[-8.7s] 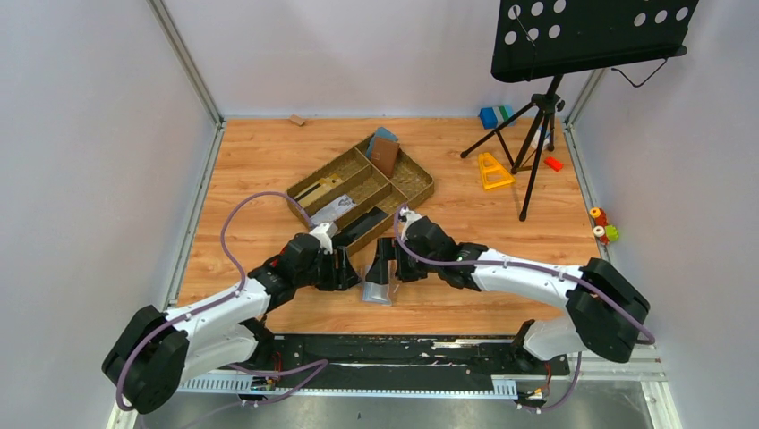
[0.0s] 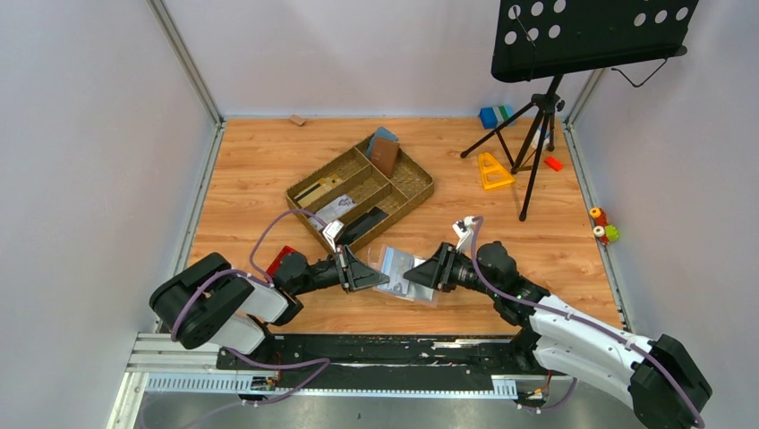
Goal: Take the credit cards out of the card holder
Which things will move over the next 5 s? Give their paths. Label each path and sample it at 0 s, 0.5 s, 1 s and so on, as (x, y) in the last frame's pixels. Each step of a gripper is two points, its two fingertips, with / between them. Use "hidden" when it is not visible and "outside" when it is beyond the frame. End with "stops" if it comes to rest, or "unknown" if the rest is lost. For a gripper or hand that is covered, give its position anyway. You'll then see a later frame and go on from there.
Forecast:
pink card holder with clear sleeves: (404, 276) (406, 265) (408, 254) (407, 254) (407, 256) (406, 258) (405, 260) (404, 261) stops
robot's left gripper: (389, 278)/(389, 278) (387, 272)/(387, 272) (386, 259)/(386, 259) (386, 258)/(386, 258) (387, 260)/(387, 260) (387, 260)/(387, 260) (387, 259)/(387, 259) (387, 260)/(387, 260) (392, 259)/(391, 258) (392, 263)/(390, 260) (390, 265)/(390, 264)
robot's right gripper: (405, 274)/(411, 275) (407, 269)/(416, 270) (421, 270)/(439, 275) (413, 270)/(423, 271) (410, 263)/(419, 262) (408, 263)/(417, 262) (404, 262)/(410, 262) (413, 259)/(414, 259) (415, 265)/(415, 265) stops

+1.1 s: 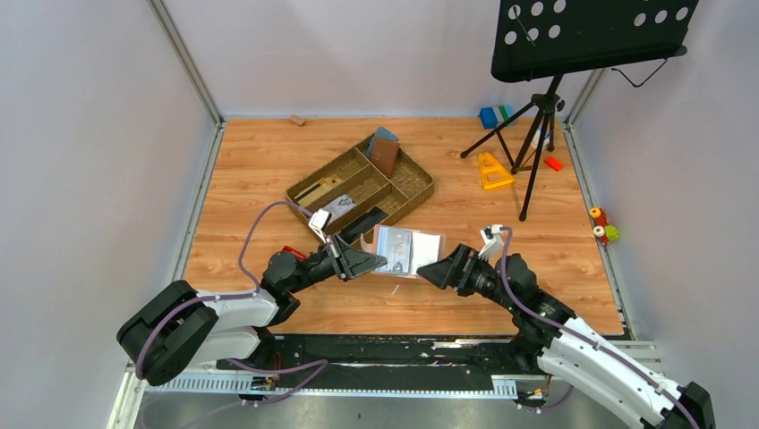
pink card holder with clear sleeves: (408, 252) (407, 254) (406, 256) (406, 258) (405, 260) (404, 262) (403, 264) (403, 265) stops
robot's left gripper: (386, 259)/(386, 259) (386, 259)/(386, 259) (387, 260)/(387, 260) (387, 260)/(387, 260) (387, 259)/(387, 259) (387, 259)/(387, 259) (393, 258)/(390, 257) (392, 264)/(390, 262) (389, 264)/(389, 264) (379, 268)/(379, 268) (373, 274)/(373, 274)
robot's right gripper: (419, 271)/(437, 276) (413, 269)/(422, 269) (409, 263)/(418, 262) (406, 263)/(415, 262) (406, 261)/(409, 261) (415, 259)/(416, 259) (416, 266)/(417, 266) (417, 269)/(418, 269) (416, 269)/(417, 269) (422, 262)/(437, 262) (406, 272)/(413, 271)

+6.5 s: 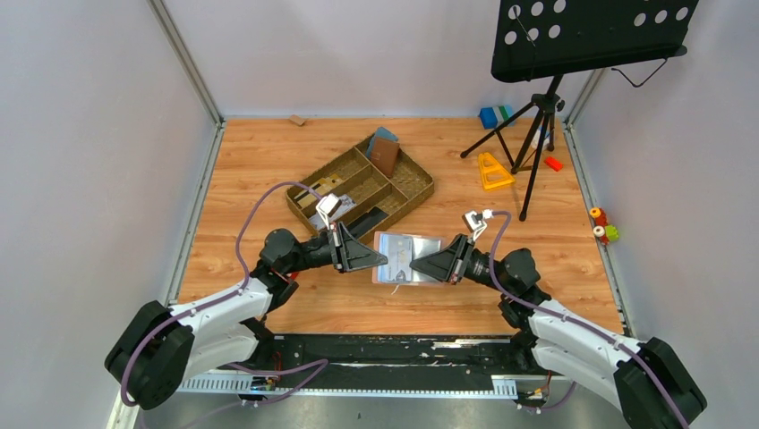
pink card holder with clear sleeves: (408, 258) (408, 262) (407, 266) (407, 269) (406, 273) (406, 277) (406, 288) (403, 293) (399, 294) (403, 292) (402, 275)
robot's left gripper: (387, 259)/(387, 259) (387, 259)/(387, 259) (387, 259)/(387, 259) (386, 254)/(386, 254) (386, 263)/(386, 263) (390, 273)/(390, 273) (390, 285)/(391, 285) (385, 292)/(391, 290) (382, 293)/(384, 292) (387, 288)/(387, 288) (386, 274)/(386, 274)
robot's right gripper: (410, 262)/(410, 263) (408, 262)/(408, 262) (405, 264)/(405, 264) (406, 270)/(406, 270) (409, 269)/(412, 269) (400, 275)/(409, 276) (394, 288)/(406, 291) (389, 290)/(400, 291) (395, 287)/(404, 287) (402, 291)/(407, 292) (401, 281)/(414, 282)

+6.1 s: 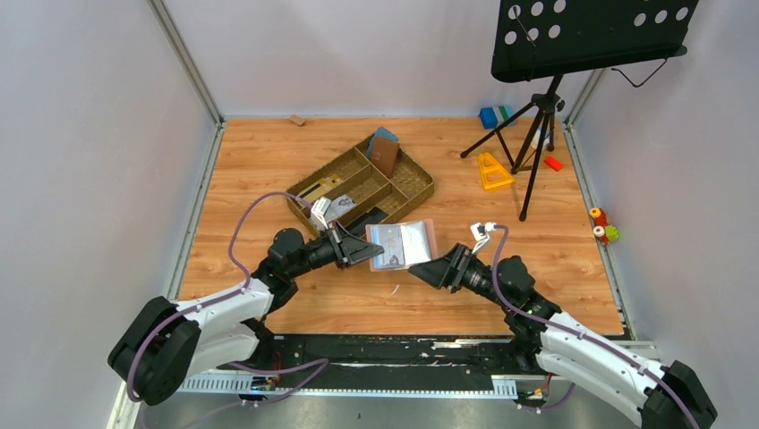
pink card holder with clear sleeves: (401, 244) (402, 241) (403, 240) (405, 240) (407, 239) (410, 239) (406, 233) (405, 232) (405, 235) (408, 251) (409, 269)
robot's left gripper: (382, 248)/(382, 248) (384, 244)/(384, 244) (385, 245)/(385, 245) (386, 242)/(386, 242) (387, 241)/(387, 241) (388, 243)/(388, 243) (385, 236)/(385, 236) (385, 236)/(385, 236) (385, 235)/(383, 235) (386, 246)/(386, 246) (397, 283)/(397, 283)
robot's right gripper: (410, 267)/(420, 268) (406, 254)/(417, 256) (405, 247)/(416, 249) (399, 243)/(406, 244) (403, 242)/(405, 242) (408, 244)/(412, 244) (410, 240)/(421, 241) (401, 246)/(411, 246) (393, 253)/(401, 255) (406, 259)/(417, 261) (409, 279)/(428, 281)

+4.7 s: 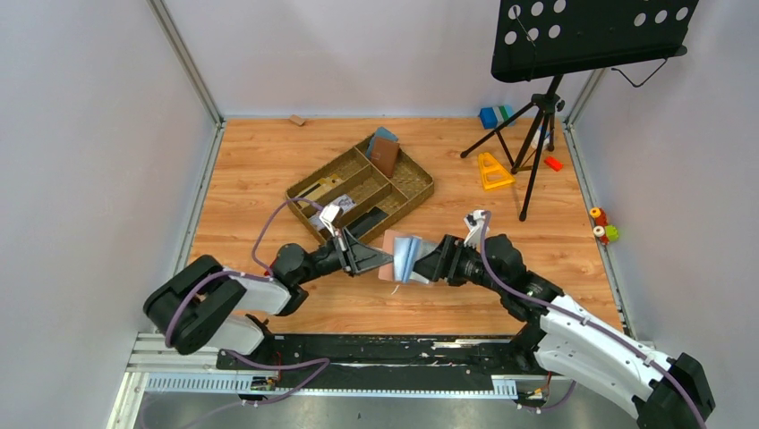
pink card holder with clear sleeves: (409, 258) (409, 274) (409, 290) (413, 295) (410, 285) (406, 286) (406, 287) (408, 293) (411, 295) (411, 292) (410, 289)
robot's left gripper: (393, 257)/(393, 257) (395, 287)/(395, 287) (394, 291)/(397, 288) (398, 294)/(398, 293) (397, 286)/(397, 286) (388, 287)/(388, 287) (390, 287)/(390, 287) (387, 293)/(387, 293) (390, 293)/(394, 293) (393, 297)/(393, 297) (397, 289)/(397, 289)
robot's right gripper: (411, 267)/(427, 269) (409, 283)/(429, 285) (411, 292)/(423, 293) (411, 294)/(421, 295) (414, 299)/(424, 300) (408, 296)/(423, 295) (407, 293)/(418, 294) (426, 281)/(442, 282) (420, 292)/(421, 292) (414, 297)/(415, 297) (417, 286)/(423, 286)

